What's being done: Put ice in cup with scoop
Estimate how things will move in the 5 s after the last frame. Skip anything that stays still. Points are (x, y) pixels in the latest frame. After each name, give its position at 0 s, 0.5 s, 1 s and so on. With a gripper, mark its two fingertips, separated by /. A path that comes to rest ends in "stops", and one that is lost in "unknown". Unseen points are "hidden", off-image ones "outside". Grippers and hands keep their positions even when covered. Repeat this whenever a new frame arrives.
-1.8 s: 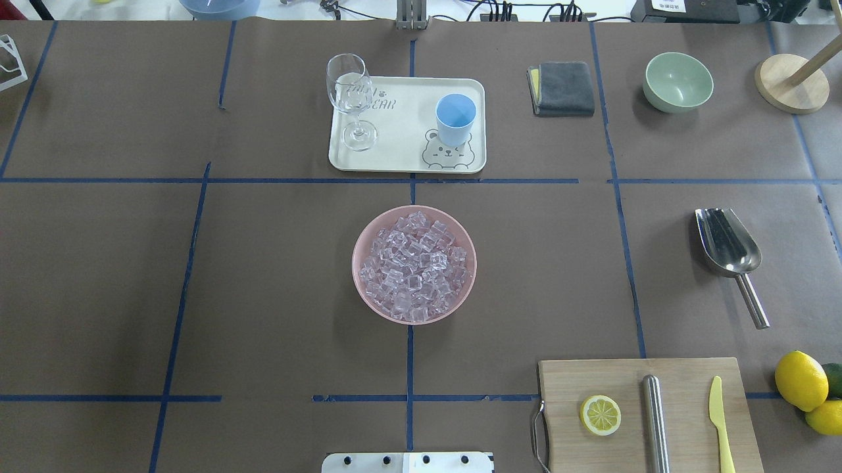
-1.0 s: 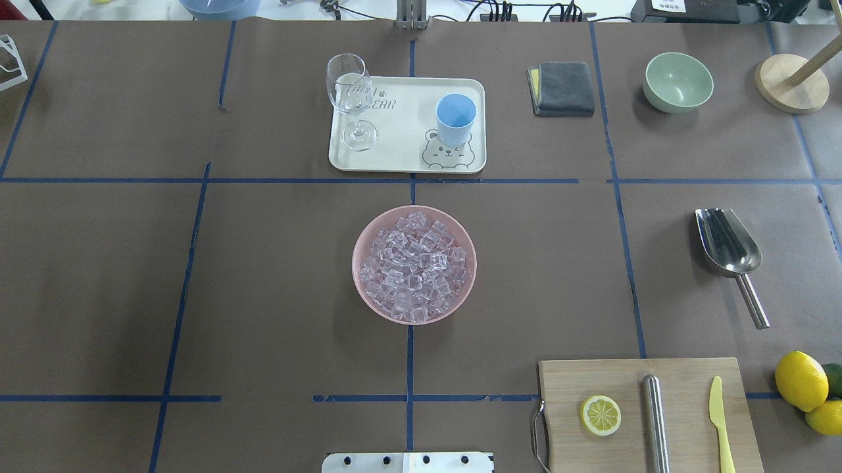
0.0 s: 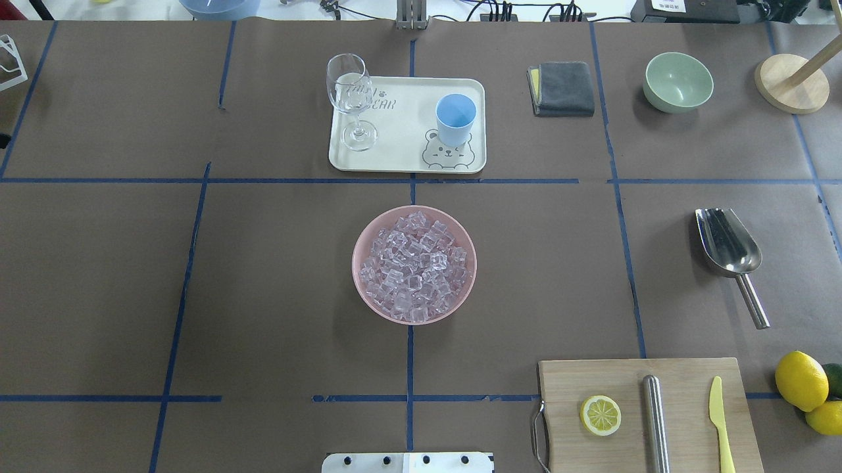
metal scoop: (733, 259) (733, 259) (733, 259) (733, 259) (733, 259) (733, 259) (733, 259) (739, 249) (749, 234) (738, 211) (693, 175)
robot's left gripper: outside/(4, 141) (55, 124)/(72, 164) (115, 127)/(126, 171) (158, 132)/(169, 177) (162, 132)/(173, 177) (162, 131)/(173, 177) (162, 131)/(173, 177) (162, 131)/(173, 177) (163, 130)/(175, 176) stops
robot's right gripper: outside (777, 170)/(830, 171) (744, 224)/(797, 228) (732, 273)/(782, 274) (723, 295)/(772, 294) (718, 302)/(766, 301) (725, 305)/(756, 305) (735, 305)/(746, 305) (747, 277)/(759, 277) (732, 255)/(743, 253) (677, 227)/(687, 222)

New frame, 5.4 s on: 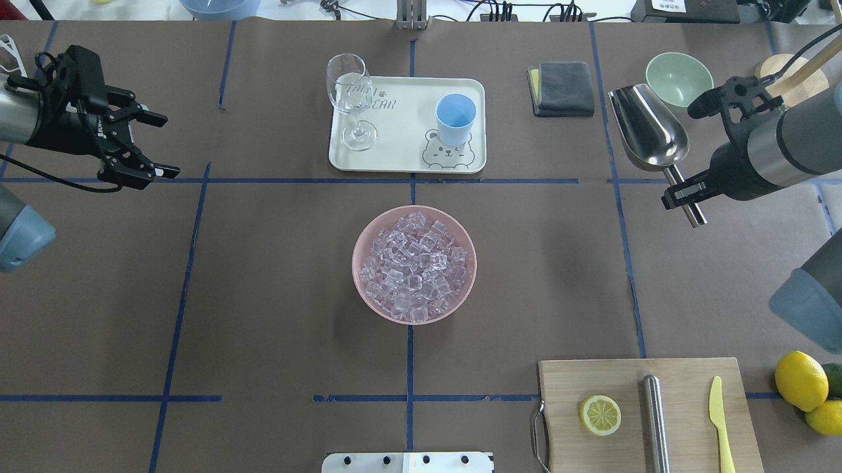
metal scoop: (657, 146) (652, 135) (625, 144) (581, 161) (570, 176) (558, 187) (547, 197) (537, 204) (531, 210) (528, 214) (526, 221)
robot's left gripper: (167, 125)/(178, 173) (170, 125)/(181, 172) (182, 126)/(192, 174) (190, 132)/(199, 180) (250, 158)/(260, 207) (308, 217)/(317, 266) (331, 237)/(338, 286) (346, 255)/(351, 304) (359, 263)/(364, 312) (356, 249)/(362, 297) (353, 247)/(359, 294)
robot's right gripper: (664, 203)/(675, 198) (676, 190)/(687, 182) (650, 194)/(658, 183) (634, 187)/(639, 173) (621, 196)/(624, 182) (614, 201)/(617, 187) (599, 210)/(602, 196) (589, 218)/(591, 204) (583, 224)/(584, 210) (582, 224)/(584, 210) (582, 232)/(584, 218)

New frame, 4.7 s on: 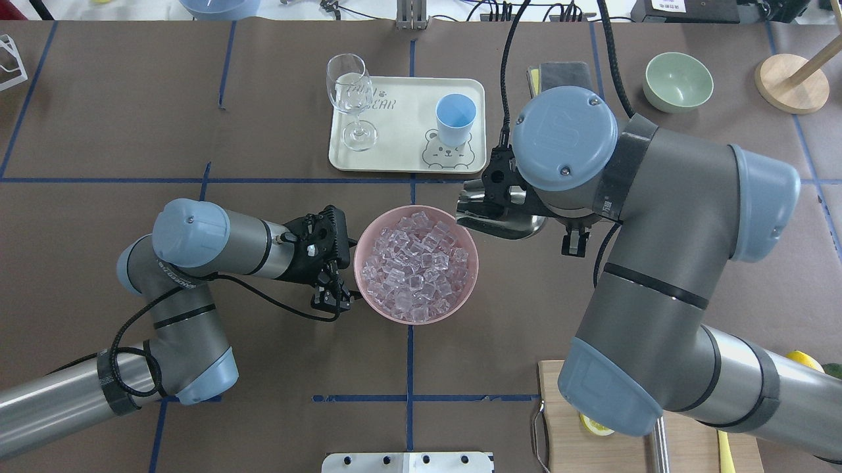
metal scoop: (528, 214) (524, 226) (494, 247) (485, 245) (482, 241) (489, 238) (484, 237) (478, 238) (471, 241) (461, 241) (453, 242)
robot's right gripper: (582, 227)/(584, 213) (583, 232)/(585, 218) (572, 241)/(571, 227) (577, 248)/(575, 234) (567, 240)/(564, 225) (550, 234)/(547, 220) (543, 232)/(540, 218) (538, 234)/(535, 221) (535, 239)/(531, 226) (517, 238)/(513, 225) (506, 238)/(502, 225)

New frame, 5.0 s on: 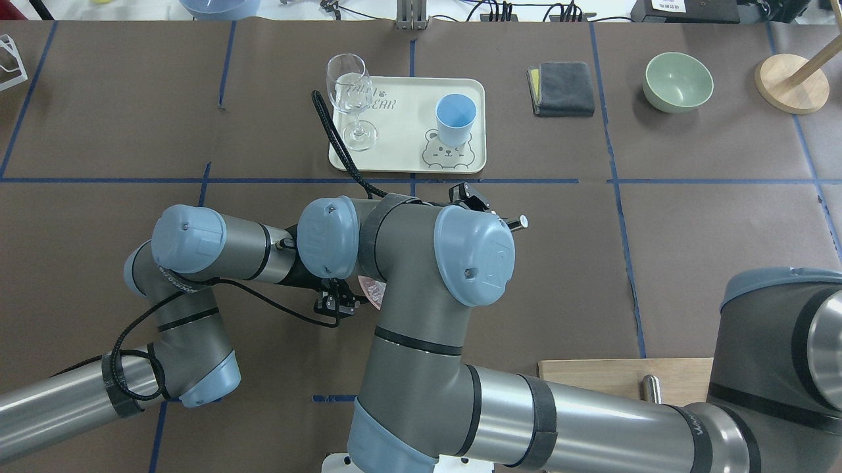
metal scoop: (453, 242) (450, 242) (450, 241) (452, 240) (453, 236) (453, 231) (456, 224) (458, 217) (469, 198) (480, 181) (521, 159)
robot's left gripper: (363, 251)/(367, 299) (363, 250)/(367, 299) (363, 248)/(367, 297) (363, 247)/(367, 296) (363, 245)/(367, 294) (361, 241)/(365, 290) (361, 239)/(365, 289) (361, 239)/(365, 288) (360, 239)/(365, 287) (341, 222)/(348, 269) (299, 167)/(312, 213)
robot's right gripper: (506, 238)/(502, 225) (504, 238)/(500, 225) (510, 234)/(507, 222) (516, 229)/(514, 218) (510, 230)/(509, 218) (503, 230)/(502, 218) (498, 230)/(497, 218) (503, 226)/(502, 214) (512, 210)/(512, 198) (528, 205)/(530, 193) (573, 190)/(578, 178)

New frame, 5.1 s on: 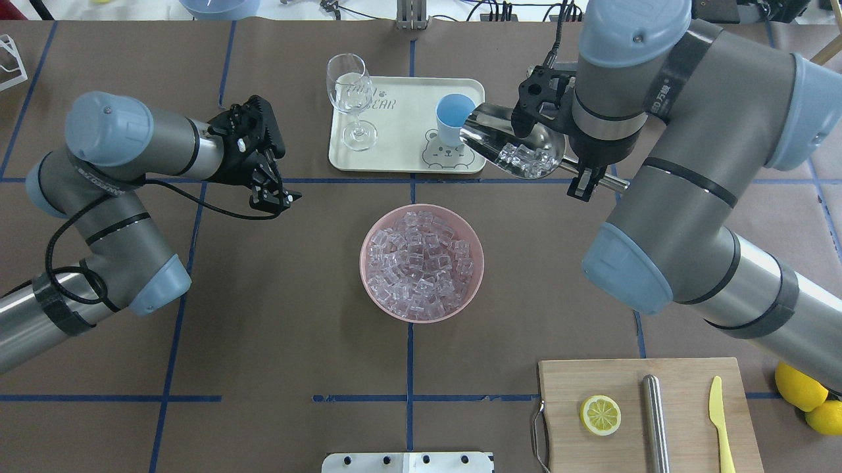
metal scoop: (534, 152) (548, 136) (544, 126) (535, 120) (525, 115) hidden hidden (503, 114) (503, 114) (503, 114) hidden
robot's left gripper: (283, 151)/(298, 196) (222, 101)/(244, 144) (138, 60)/(169, 101) (88, 51)/(125, 89) (74, 53)/(112, 88) stops
robot's right gripper: (586, 188)/(591, 177) (589, 180)/(597, 170) (570, 164)/(579, 156) (561, 157)/(570, 150) (549, 160)/(558, 153) (541, 152)/(550, 143) (554, 154)/(563, 145) (552, 148)/(561, 138) (553, 141)/(562, 131) (560, 140)/(569, 130) (559, 137)/(568, 126)

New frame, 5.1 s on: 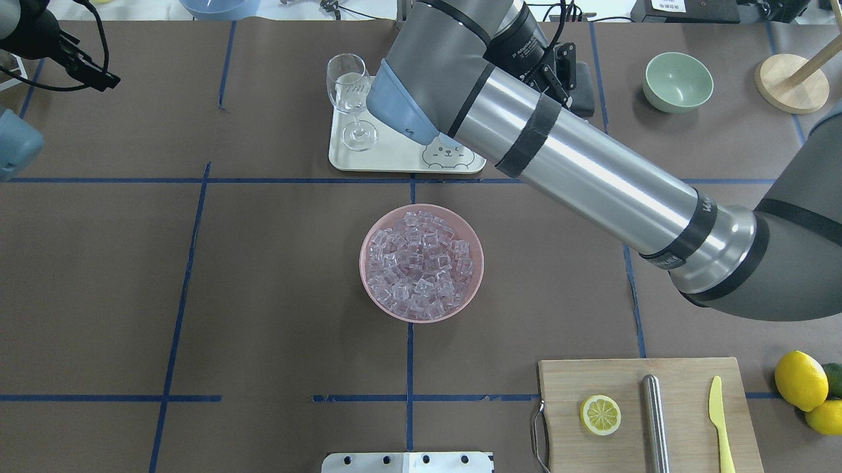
metal scoop: hidden hidden hidden (678, 117) (732, 143) (783, 166) (782, 194) (751, 224) (708, 249) (705, 252) (701, 255)
robot's left gripper: (77, 47)/(115, 83) (72, 22)/(110, 61) (41, 17)/(83, 55) (5, 5)/(49, 46) outside/(12, 36) outside/(9, 46) outside/(9, 47) outside/(10, 47) outside/(12, 45) stops
robot's right gripper: (561, 137)/(570, 127) (613, 146)/(623, 136) (675, 158)/(686, 148) (720, 172)/(731, 162) (771, 207)/(782, 198) (803, 224)/(818, 220) (799, 256)/(812, 254) (744, 282)/(756, 281) (703, 302)/(714, 302) (697, 306)/(708, 307) (688, 300)/(727, 300)

